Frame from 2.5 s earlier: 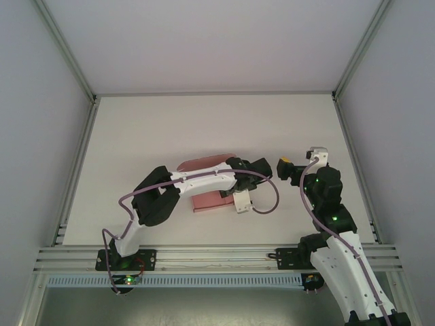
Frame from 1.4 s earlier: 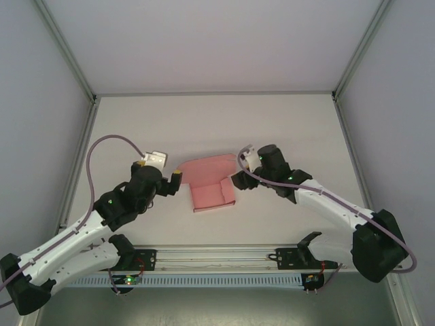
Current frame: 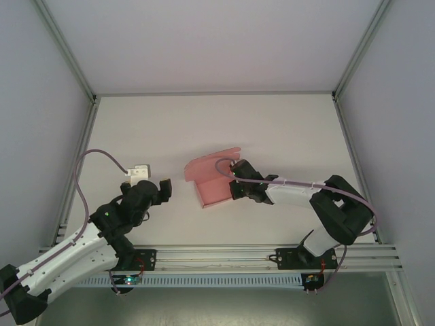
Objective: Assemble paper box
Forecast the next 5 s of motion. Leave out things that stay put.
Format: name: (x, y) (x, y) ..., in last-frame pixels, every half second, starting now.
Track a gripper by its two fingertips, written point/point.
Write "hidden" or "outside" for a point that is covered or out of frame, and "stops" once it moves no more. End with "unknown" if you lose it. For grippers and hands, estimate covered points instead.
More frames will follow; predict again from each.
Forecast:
pink paper box: (213, 178) (210, 175) (206, 170) (205, 167) (208, 168) (214, 171) (220, 173) (220, 173) (220, 174) (218, 170) (213, 161)
robot's left gripper: (139, 181)/(166, 180) (148, 180)/(172, 174) (182, 163)/(203, 163) (181, 165)/(202, 165) (166, 166)/(189, 165) (148, 177)/(171, 172) (165, 176)/(189, 178) (182, 161)/(203, 169) (190, 155)/(204, 165) (197, 163)/(198, 164) (196, 149)/(197, 150)
robot's right gripper: (235, 184)/(235, 184) (222, 164)/(222, 164) (211, 166)/(211, 166) (210, 160)/(211, 160) (240, 152)/(241, 152) (241, 182)/(242, 182) (233, 177)/(245, 175) (238, 165)/(253, 152) (238, 158)/(244, 141) (240, 154)/(240, 154) (234, 146)/(235, 146)

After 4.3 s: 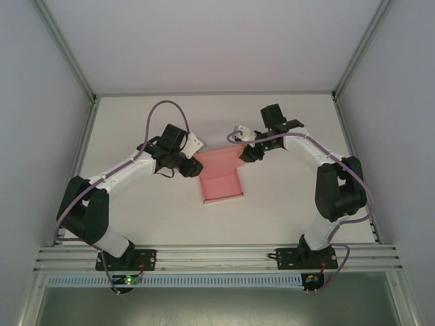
pink paper box: (220, 174) (215, 164) (210, 157) (215, 161) (215, 173) (214, 183) (211, 186) (209, 185) (211, 184) stops
robot's left gripper: (195, 161)/(202, 168) (196, 153)/(196, 153) (193, 145)/(194, 145) (198, 147)/(199, 147) (198, 162)/(202, 161) (182, 174)/(202, 174) (171, 176)/(194, 171) (179, 183)/(196, 175) (186, 182)/(199, 176) (189, 179)/(199, 176) (194, 177)/(199, 175)
robot's right gripper: (239, 155)/(240, 148) (238, 150)/(238, 150) (228, 146)/(228, 146) (229, 150)/(229, 150) (232, 167)/(232, 167) (232, 173)/(232, 173) (229, 180)/(229, 180) (228, 184)/(228, 184) (225, 199)/(233, 191) (234, 195)/(254, 182) (234, 185)/(253, 184)

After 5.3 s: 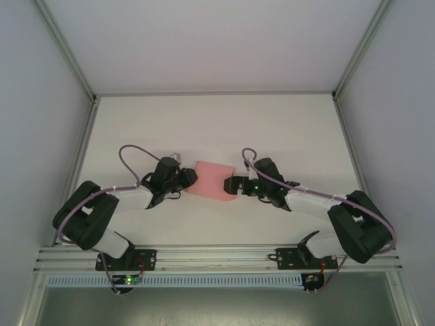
pink paper box: (213, 181) (212, 180) (211, 180) (212, 178) (223, 175) (230, 177) (227, 177) (219, 180) (215, 184) (217, 188) (218, 189)
robot's left gripper: (194, 177)/(197, 175) (193, 177)/(195, 175) (193, 177)/(195, 175) (185, 168)/(201, 165) (213, 167)/(225, 194) (221, 172)/(225, 199) (222, 175)/(224, 187) (213, 178)/(216, 189) (211, 182)/(215, 192) stops
robot's right gripper: (225, 183)/(242, 184) (221, 176)/(235, 181) (217, 172)/(229, 178) (221, 170)/(226, 173) (240, 168)/(243, 172) (240, 173)/(242, 180) (240, 171)/(241, 180) (261, 151)/(274, 157) (236, 176)/(246, 167) (235, 173)/(243, 166) (236, 169)/(242, 163)

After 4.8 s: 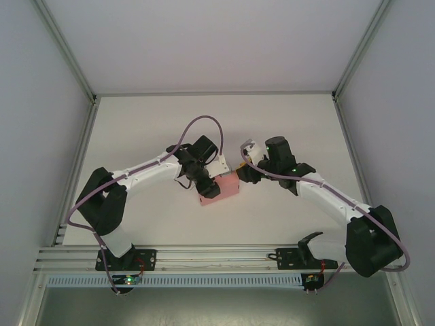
robot's left gripper: (213, 182)/(218, 193) (214, 184)/(218, 195) (213, 187)/(215, 199) (213, 187)/(215, 199) (213, 188)/(215, 200) (214, 185)/(216, 195) (215, 184)/(217, 194) (215, 184)/(217, 194) (214, 184)/(217, 195) (215, 172)/(222, 192) (184, 174)/(196, 184)
robot's right gripper: (236, 169)/(241, 164) (237, 173)/(242, 165) (239, 182)/(243, 172) (241, 184)/(243, 179) (240, 183)/(242, 177) (240, 176)/(240, 176) (240, 174)/(240, 174) (240, 176)/(240, 176) stops

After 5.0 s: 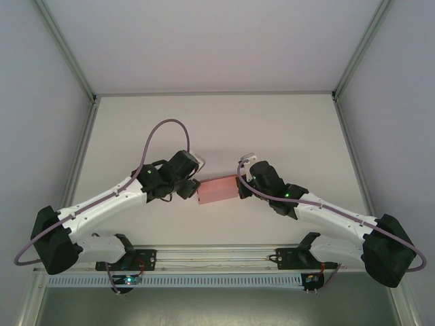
robot's left gripper: (184, 175)/(196, 184) (189, 179)/(199, 186) (188, 176)/(199, 184) (195, 183)/(196, 184) (197, 182)/(197, 182) (198, 182)/(198, 182) (199, 182)/(199, 182) (195, 185)/(200, 186) (185, 181)/(208, 179) (184, 187)/(202, 174) (192, 185)/(206, 173)

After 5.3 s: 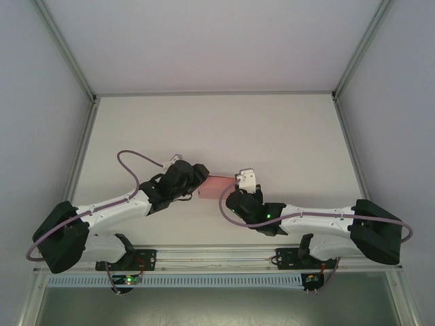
pink paper box: (218, 187) (220, 185) (222, 184) (224, 184) (226, 183) stops
robot's left gripper: (199, 179)/(207, 171) (201, 178)/(207, 172) (202, 178)/(209, 172) (204, 179)/(210, 174) (205, 181)/(212, 176) (202, 178)/(213, 172) (204, 180)/(209, 177) (210, 175)/(211, 174) (206, 174)/(215, 173) (199, 168)/(221, 167) (156, 169)/(180, 163)
robot's right gripper: (239, 181)/(240, 181) (230, 186)/(243, 182) (238, 172)/(257, 170) (244, 174)/(252, 175) (245, 174)/(249, 175) (246, 175)/(251, 176) (246, 175)/(250, 176) (249, 172)/(251, 172) (248, 170)/(251, 170) (244, 167)/(256, 168) (224, 181)/(231, 157)

